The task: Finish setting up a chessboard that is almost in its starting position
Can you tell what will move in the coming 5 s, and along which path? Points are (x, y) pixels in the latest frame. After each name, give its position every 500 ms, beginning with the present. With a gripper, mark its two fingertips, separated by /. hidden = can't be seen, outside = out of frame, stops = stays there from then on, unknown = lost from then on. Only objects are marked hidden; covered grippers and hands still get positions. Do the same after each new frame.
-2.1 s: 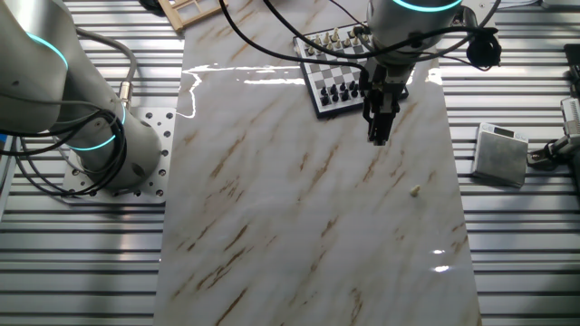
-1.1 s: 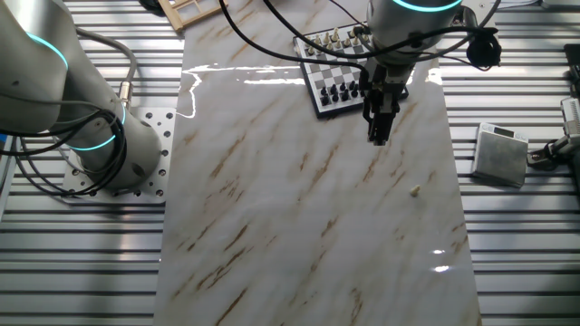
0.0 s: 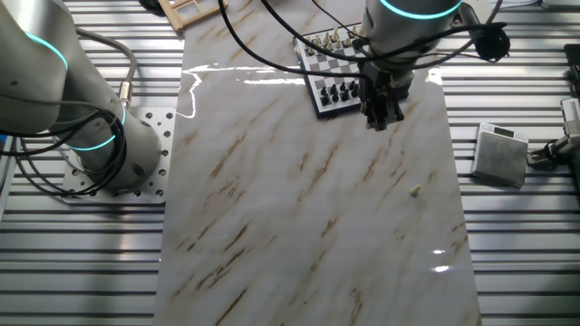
gripper: (366, 110)/(371, 127) (369, 118)/(369, 118) (369, 118)/(369, 118) (368, 118)/(368, 118) (368, 118)/(368, 118) (372, 124)/(372, 124) (400, 153)/(400, 153) (420, 170)/(420, 170) (421, 171)/(421, 171) (415, 166)/(415, 166) (416, 167)/(416, 167)

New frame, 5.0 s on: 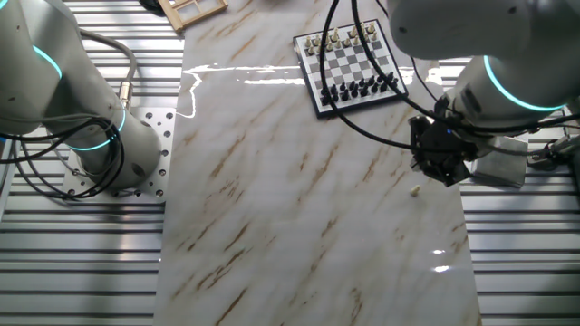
gripper: (416, 167)/(416, 167) (414, 167)/(414, 167) (420, 174)/(420, 174) (434, 187)/(435, 187) (434, 175)/(439, 183) (429, 167)/(444, 190) (428, 172)/(439, 190) (419, 174)/(430, 191) stops

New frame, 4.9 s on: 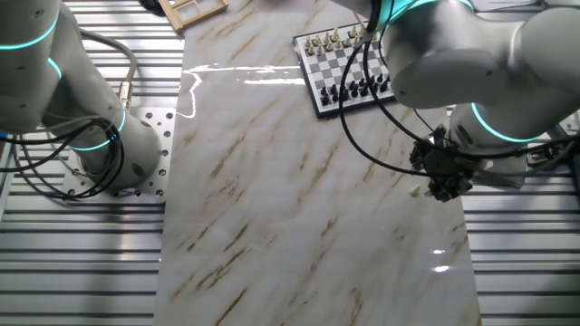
gripper: (416, 176)/(427, 192) (417, 180)/(428, 196) (417, 179)/(427, 195) (413, 181)/(424, 197) (413, 183)/(422, 196) stops

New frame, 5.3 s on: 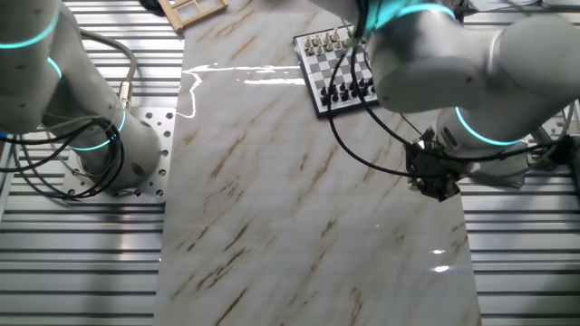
white chess piece: (413, 185) (410, 181) (410, 180) (409, 165) (407, 145) (405, 125) (403, 117) (396, 106) (383, 86) (375, 71) (373, 71)
gripper: (412, 183)/(414, 186) (409, 179)/(412, 183) (409, 179)/(412, 183) (410, 178)/(412, 181) (407, 149)/(409, 153) (402, 115)/(404, 118) (402, 115)/(404, 118) (393, 103)/(396, 106) (376, 74)/(378, 77) (372, 68)/(374, 71) (372, 69)/(375, 71)

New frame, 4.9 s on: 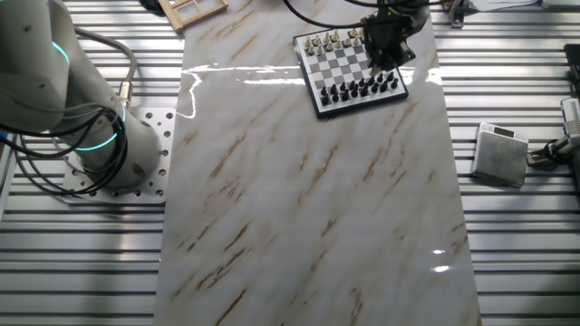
white chess piece: (373, 71) (373, 70) (365, 61) (355, 47) (356, 35) (357, 29) (358, 27) (358, 27) (353, 23) (349, 18) (351, 17)
gripper: (372, 69)/(374, 71) (371, 68)/(374, 71) (362, 58)/(364, 60) (353, 44)/(355, 47) (355, 30)/(357, 33) (355, 27)/(357, 29) (356, 27)/(358, 29) (355, 27)/(358, 30) (347, 21)/(349, 23) stops

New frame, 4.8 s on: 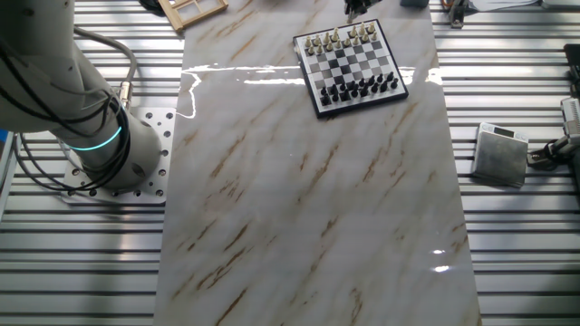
white chess piece: (351, 17) (352, 17) (349, 19) (349, 19) (349, 20) (350, 22) (350, 23) (349, 25) stops
gripper: (349, 17)/(351, 20) (350, 19)/(352, 21) (347, 19)/(349, 22) (347, 20)/(349, 22) (348, 20)/(349, 22) (349, 22)/(350, 25) (348, 23)/(350, 25) (347, 26)/(349, 28) stops

